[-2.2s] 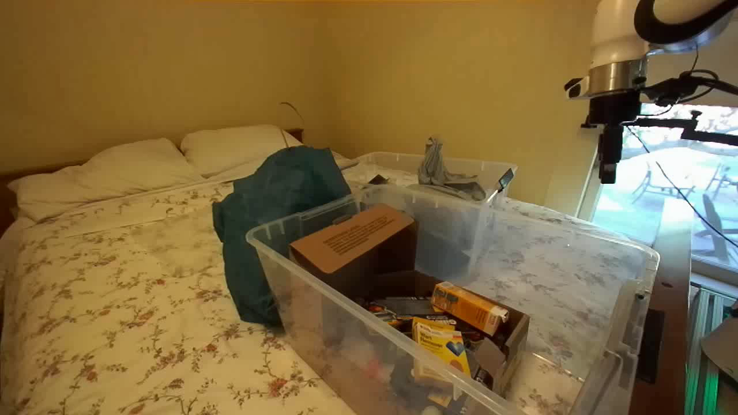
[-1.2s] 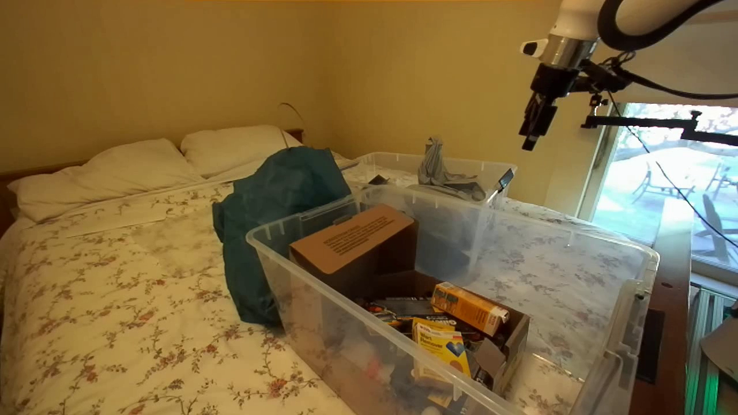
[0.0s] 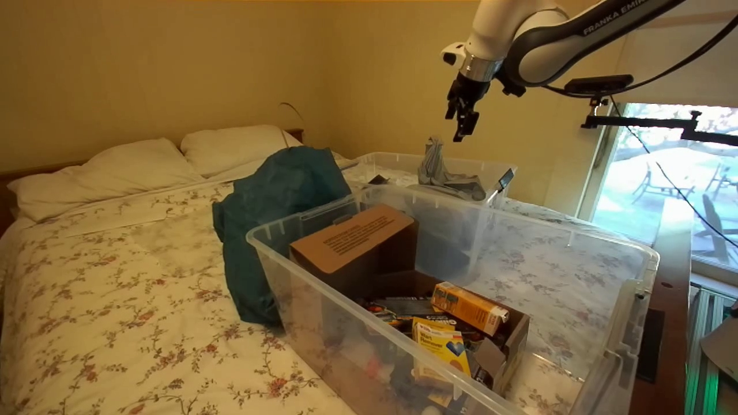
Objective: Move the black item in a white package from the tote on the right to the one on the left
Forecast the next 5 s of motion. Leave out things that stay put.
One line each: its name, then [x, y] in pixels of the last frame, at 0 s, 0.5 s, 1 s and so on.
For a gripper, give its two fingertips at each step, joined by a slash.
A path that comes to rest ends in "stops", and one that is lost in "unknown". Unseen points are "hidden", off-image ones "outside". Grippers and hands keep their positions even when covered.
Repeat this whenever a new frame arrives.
black item in white package: [372, 188] [372, 188] [372, 188] [372, 188] [372, 188] [372, 188] [372, 188] [372, 188] [370, 178] [370, 160] [376, 144]
gripper: [449, 119]/[456, 140] [423, 138]/[438, 158] [395, 135]/[414, 152] [383, 137]/[402, 153] [382, 167]/[401, 183] [372, 162]/[390, 178] [370, 169]/[388, 185] [367, 176]/[381, 189] [370, 175]/[376, 182] [369, 149]/[375, 156] [378, 141]/[383, 149]

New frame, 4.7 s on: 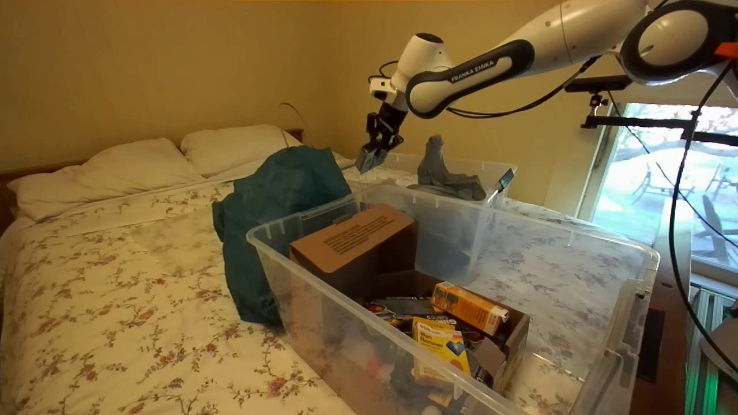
black item in white package: [371, 156] [379, 138] [388, 124] [398, 110] [417, 122] [441, 120] [456, 131] [461, 160] [458, 202] [458, 214] [452, 250]
gripper: [371, 148]/[378, 155] [380, 132]/[384, 140] [387, 122]/[389, 131] [393, 103]/[396, 114] [419, 116]/[423, 126] [450, 106]/[455, 118] [447, 114]/[455, 127] [467, 156]/[483, 168] [456, 193]/[472, 204] [456, 199]/[472, 210] [452, 239]/[469, 250]

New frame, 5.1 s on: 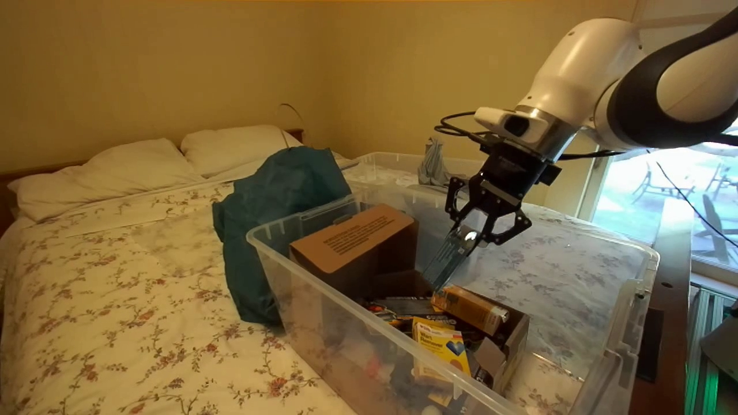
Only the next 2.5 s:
black item in white package: [451, 255] [436, 275] [421, 295] [412, 304] [402, 278] [402, 276]
gripper: [448, 242]/[465, 253] [419, 245]/[431, 257] [397, 241]/[408, 253] [408, 302]/[427, 318] [402, 266]/[417, 279] [398, 245]/[422, 266]

